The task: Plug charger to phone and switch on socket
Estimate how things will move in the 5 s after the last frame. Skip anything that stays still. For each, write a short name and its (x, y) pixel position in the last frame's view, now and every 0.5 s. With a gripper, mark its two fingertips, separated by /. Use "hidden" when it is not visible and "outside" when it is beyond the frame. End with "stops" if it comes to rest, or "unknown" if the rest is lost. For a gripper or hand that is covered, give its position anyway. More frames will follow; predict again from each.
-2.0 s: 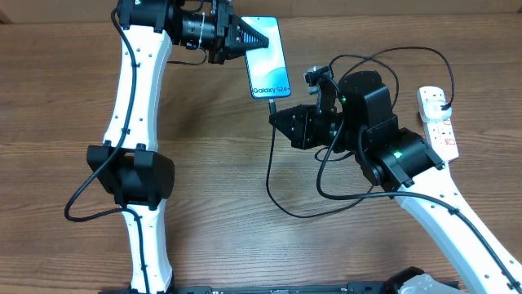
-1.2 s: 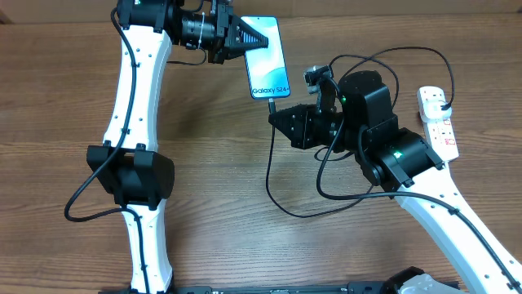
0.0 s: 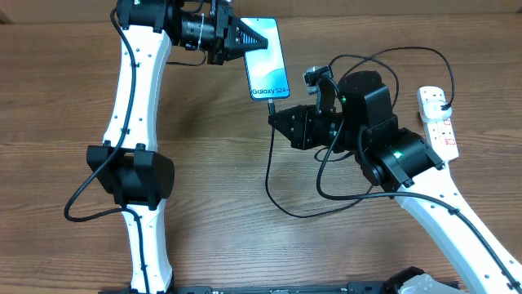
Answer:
blue Galaxy smartphone: (265, 59) (265, 59) (265, 59) (265, 59) (267, 60) (270, 63) (272, 66) (259, 84) (260, 109) (259, 127) (258, 132)
black charger cable plug: (272, 107) (272, 107) (272, 107) (273, 107) (274, 107) (276, 109) (277, 112) (263, 127) (264, 147) (263, 162) (261, 166)
robot's left gripper: (267, 44)/(267, 44) (267, 44)/(267, 44) (267, 44)/(267, 44) (267, 44)/(267, 44) (270, 46)/(270, 46) (272, 47)/(272, 47) (274, 53)/(274, 53) (261, 74)/(262, 73) (263, 100)/(263, 100) (258, 121)/(258, 121) (252, 123)/(258, 121)
robot's right gripper: (273, 119)/(274, 119) (274, 118)/(274, 118) (275, 118)/(275, 118) (276, 117)/(276, 117) (276, 118)/(276, 118) (277, 118)/(277, 118) (275, 115)/(283, 114) (275, 114)/(289, 113) (275, 116)/(292, 115) stops

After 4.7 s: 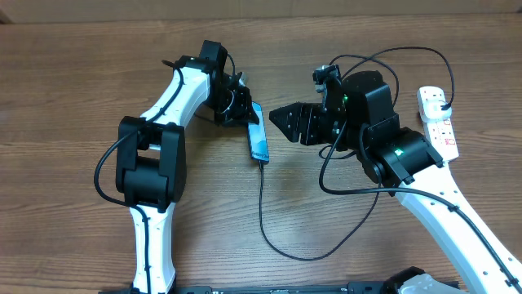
robot's left gripper: (255, 123)/(259, 121) (251, 124)/(259, 120) (246, 125)/(256, 121) (248, 126)/(256, 123) (208, 53)/(225, 48) (183, 46)/(224, 38) (179, 46)/(221, 38) stops
robot's right gripper: (274, 116)/(293, 115) (274, 115)/(294, 114) (275, 115)/(295, 115) (279, 118)/(300, 118) (311, 119)/(341, 123) (384, 104)/(421, 116) (474, 91)/(495, 114) (485, 93)/(495, 110) (469, 108)/(486, 134) (462, 116)/(478, 140) (461, 118)/(476, 140)

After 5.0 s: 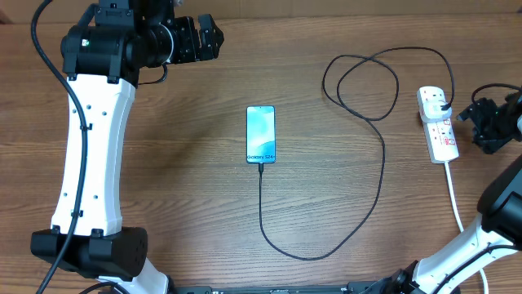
robot's right gripper: (461, 118)/(476, 140) (456, 124)/(472, 144) (450, 122)/(466, 140) (450, 121)/(466, 139) (449, 122)/(464, 140) (439, 125)/(456, 143) (440, 125)/(458, 145) (483, 95)/(503, 120) (439, 72)/(470, 89) (394, 122)/(436, 133) (395, 116)/(443, 121)

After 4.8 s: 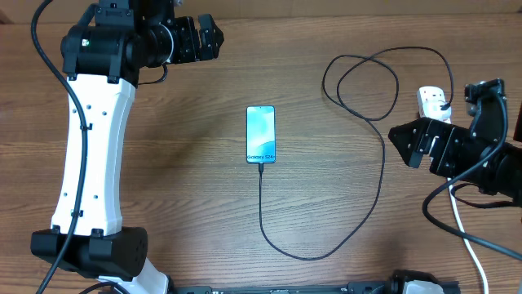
robot's left gripper: (179, 46)/(220, 38) (178, 46)/(220, 38) (178, 46)/(220, 38) (178, 46)/(220, 38) (178, 46)/(220, 38) (178, 46)/(220, 38) (178, 46)/(220, 38) (160, 56)/(205, 49) (149, 88)/(198, 88) (149, 140)/(193, 140) (143, 161)/(186, 161)
robot's right gripper: (394, 134)/(437, 145) (395, 126)/(445, 126) (394, 154)/(442, 155) (384, 159)/(429, 158) (377, 162)/(419, 161) (374, 164)/(416, 162) stops

